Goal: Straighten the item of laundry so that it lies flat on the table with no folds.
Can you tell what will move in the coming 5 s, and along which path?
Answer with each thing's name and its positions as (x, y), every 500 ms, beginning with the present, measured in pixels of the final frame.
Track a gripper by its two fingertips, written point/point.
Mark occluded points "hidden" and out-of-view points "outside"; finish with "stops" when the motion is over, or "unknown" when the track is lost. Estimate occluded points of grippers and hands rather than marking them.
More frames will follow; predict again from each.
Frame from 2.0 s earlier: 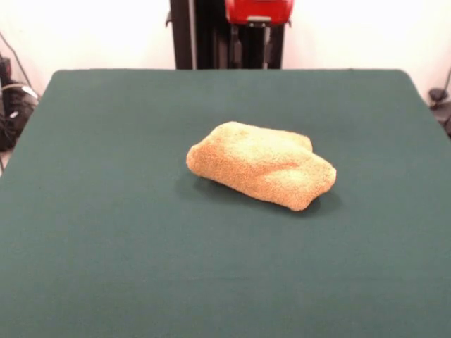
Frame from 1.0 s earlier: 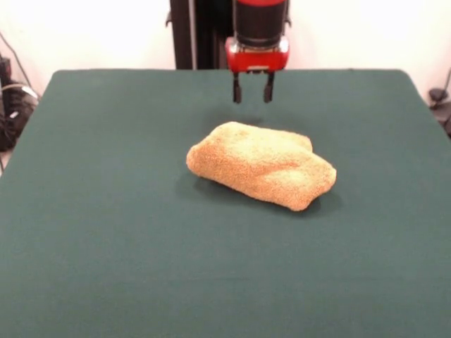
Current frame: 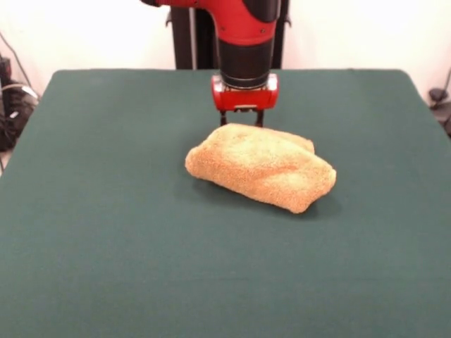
orange towel: (261, 166) (261, 169) (260, 173) (259, 182) (259, 194) (258, 199) (258, 201) (256, 201) (256, 201) (256, 176) (273, 98)
gripper: (257, 137)/(233, 138) (263, 131)/(238, 132) (261, 120)/(235, 122) (259, 131)/(231, 133) (265, 149)/(238, 151) (267, 171)/(240, 174) (266, 180)/(240, 182) (258, 181)/(242, 182) (250, 182)/(250, 182) (254, 134)/(254, 134) (264, 40)/(264, 40)

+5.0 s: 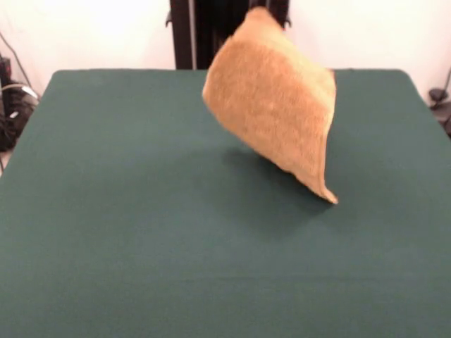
orange towel: (273, 98) (269, 86) (255, 91) (235, 102) (225, 122) (212, 191) (206, 209) stops
gripper: (263, 44)/(263, 44) outside outside (235, 15)/(234, 15) (226, 32)/(225, 31) (241, 38)/(227, 38) (262, 30)/(230, 30) (270, 16)/(239, 17) (274, 60)/(243, 59) (272, 117)/(243, 117) (279, 149)/(251, 149)

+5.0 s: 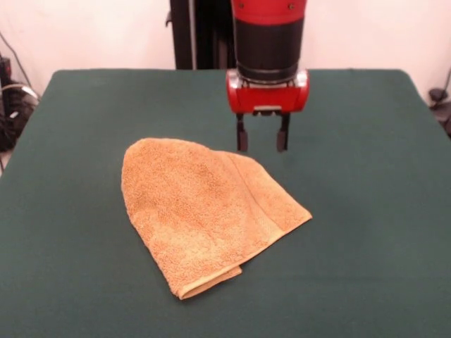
gripper: (280, 149)/(251, 150) (311, 172)/(281, 174) (349, 206)/(317, 208) (338, 228)/(307, 230) (319, 228)/(288, 229) (312, 219)/(278, 219) (284, 235)/(250, 234) (268, 238)/(236, 236) (270, 226)/(241, 225) (274, 228)/(245, 228) (278, 233)/(249, 232)

